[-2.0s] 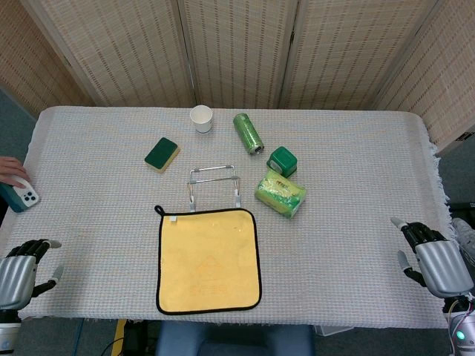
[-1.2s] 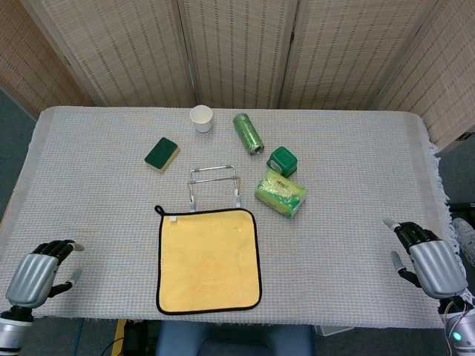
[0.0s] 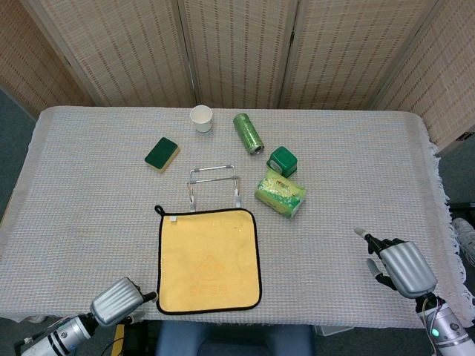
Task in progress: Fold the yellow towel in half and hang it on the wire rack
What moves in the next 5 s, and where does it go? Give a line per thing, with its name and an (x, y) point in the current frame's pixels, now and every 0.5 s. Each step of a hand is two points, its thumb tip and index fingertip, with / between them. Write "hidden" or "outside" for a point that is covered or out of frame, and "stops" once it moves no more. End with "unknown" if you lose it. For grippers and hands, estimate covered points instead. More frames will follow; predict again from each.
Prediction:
left robot hand: (145, 311)/(156, 299) (154, 311)/(163, 300) (157, 309)/(166, 299) (161, 308)/(168, 297) (164, 306)/(170, 297) (165, 306)/(170, 297) (164, 306)/(170, 297) (162, 305)/(167, 297) (162, 305)/(167, 297) (161, 304)/(166, 296) (160, 293)/(163, 283)
right robot hand: (368, 260)/(355, 230) (370, 258)/(358, 228) (373, 258)/(361, 228) (376, 258)/(364, 228) (375, 258)/(364, 228) (340, 275)/(325, 251) (286, 300)/(270, 287) (265, 306)/(250, 297) (258, 304)/(246, 297) (251, 301)/(241, 294) (247, 287)/(238, 280)

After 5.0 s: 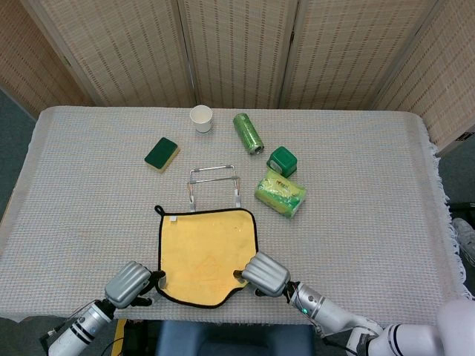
yellow towel with dark back: (207, 257) (206, 243) (204, 238) (203, 235) (203, 234) stops
left robot hand: (160, 293)/(163, 283) (157, 260)/(157, 252) (156, 242)/(155, 235) (155, 229)/(157, 222) (153, 228)/(154, 204) (145, 228)/(142, 191) (138, 228)/(134, 188) (132, 237)/(128, 196) (128, 241)/(123, 200) (125, 244)/(120, 203) (122, 245)/(118, 204)
right robot hand: (247, 287)/(238, 280) (243, 263)/(237, 254) (242, 246)/(237, 237) (242, 235)/(237, 227) (241, 232)/(237, 223) (240, 228)/(236, 220) (241, 223)/(237, 213) (242, 218)/(234, 199) (249, 231)/(234, 211) (255, 229)/(244, 214) (252, 230)/(242, 221)

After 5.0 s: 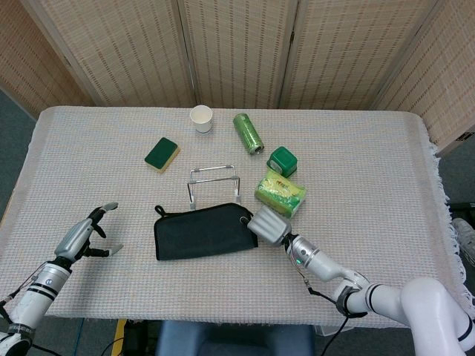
yellow towel with dark back: (206, 232) (206, 232) (204, 232) (201, 226) (208, 209) (222, 192) (217, 186) (208, 183) (207, 174) (206, 178) (206, 184)
left robot hand: (122, 245)/(118, 204) (122, 245)/(116, 205) (119, 245)/(113, 204) (116, 243)/(111, 202) (116, 243)/(110, 201) (115, 243)/(110, 201) (112, 244)/(107, 203) (108, 246)/(102, 206) (108, 247)/(100, 207) (107, 247)/(99, 207) (104, 247)/(95, 208)
right robot hand: (252, 230)/(242, 221) (248, 232)/(239, 224) (245, 231)/(237, 224) (236, 219)/(228, 211) (224, 195)/(217, 185) (223, 172)/(213, 163) (218, 163)/(209, 154) (202, 155)/(194, 146) (202, 141)/(193, 132) (200, 145)/(189, 130) (197, 150)/(177, 115)

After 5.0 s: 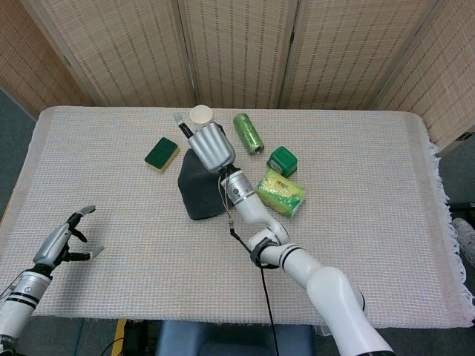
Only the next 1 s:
yellow towel with dark back: (206, 184) (207, 195) (207, 195)
left robot hand: (104, 247)/(95, 208) (105, 245)/(96, 204) (97, 237)/(91, 193)
right robot hand: (197, 150)/(177, 115) (217, 157)/(195, 121) (283, 174)/(266, 141)

